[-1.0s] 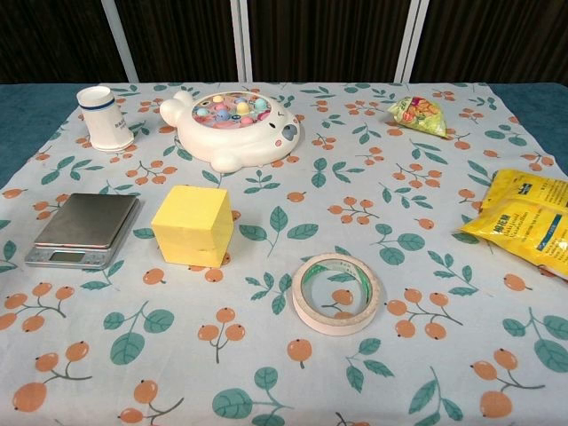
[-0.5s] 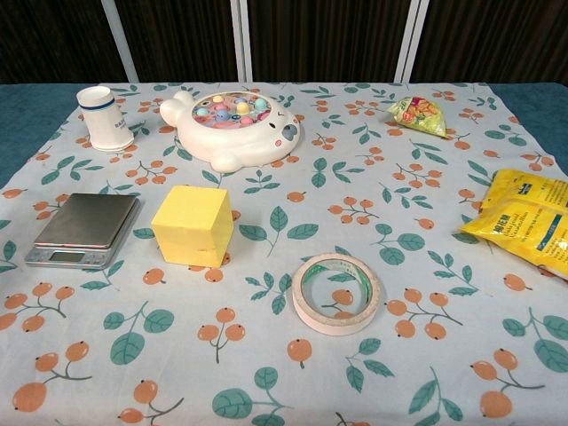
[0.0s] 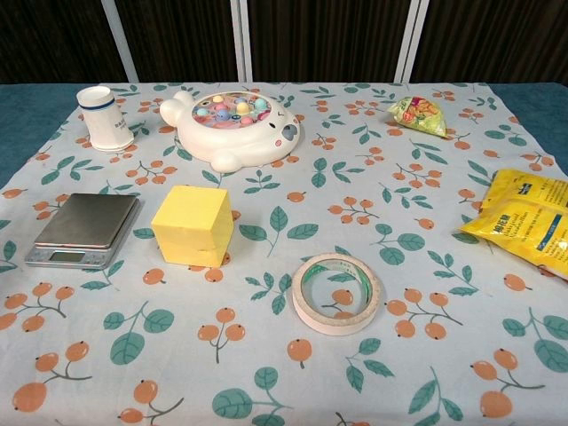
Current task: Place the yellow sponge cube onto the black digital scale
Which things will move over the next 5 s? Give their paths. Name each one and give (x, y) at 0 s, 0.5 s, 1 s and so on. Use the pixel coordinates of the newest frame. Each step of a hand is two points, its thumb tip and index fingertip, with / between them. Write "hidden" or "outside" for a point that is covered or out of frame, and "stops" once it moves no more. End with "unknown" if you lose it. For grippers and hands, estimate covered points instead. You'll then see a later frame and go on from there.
yellow sponge cube: (193, 225) (193, 225) (193, 225) (193, 225) (196, 225) (201, 214) (153, 184) (85, 169) (66, 184) (72, 195) (73, 197)
robot hand: outside outside (80, 250)/(152, 154) (147, 266)/(209, 177) (166, 248)/(213, 186) (173, 236)/(215, 175) (126, 205)/(165, 143) (59, 190)/(97, 128) (39, 206)/(76, 146) (45, 217)/(82, 157) (47, 219)/(83, 160)

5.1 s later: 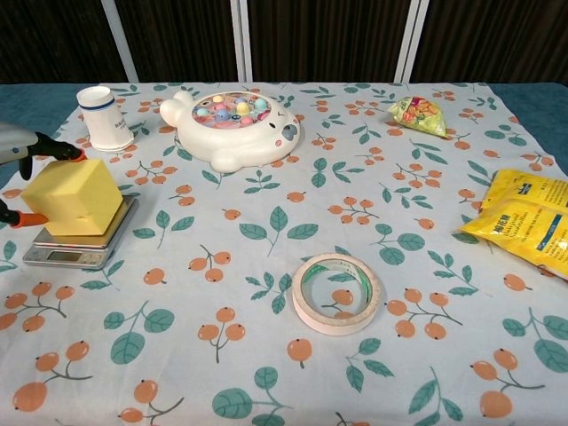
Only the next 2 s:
robot hand: (46, 219)/(83, 160) (36, 214)/(79, 154) (30, 191)/(79, 127) (17, 161)/(66, 89) outside

